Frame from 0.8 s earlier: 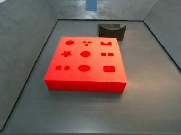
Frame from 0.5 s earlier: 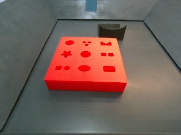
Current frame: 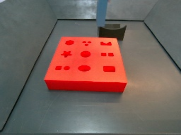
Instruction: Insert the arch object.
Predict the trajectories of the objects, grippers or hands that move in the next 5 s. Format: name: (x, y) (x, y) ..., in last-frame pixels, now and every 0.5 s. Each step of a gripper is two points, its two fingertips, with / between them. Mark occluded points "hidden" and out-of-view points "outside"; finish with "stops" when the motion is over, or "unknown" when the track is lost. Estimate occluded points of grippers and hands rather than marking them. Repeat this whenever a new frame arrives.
blue arch-shaped peg: (102, 10) (108, 16) (113, 22) (116, 25) (115, 25) (114, 26) (113, 25) (111, 27) (108, 29) stops
gripper: (110, 1)/(96, 0) (118, 13)/(105, 12) (121, 20)/(110, 18) (122, 23)/(113, 20) (120, 25)/(113, 21) (116, 26)/(113, 22) (114, 25)/(113, 21) (111, 28)/(111, 23) (108, 30)/(107, 25) stops

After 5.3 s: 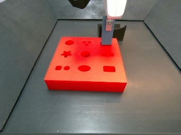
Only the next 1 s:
blue arch-shaped peg: (108, 30) (107, 33) (107, 36)
gripper: (108, 31)/(107, 27) (108, 32)/(107, 27) (108, 37)/(107, 32)

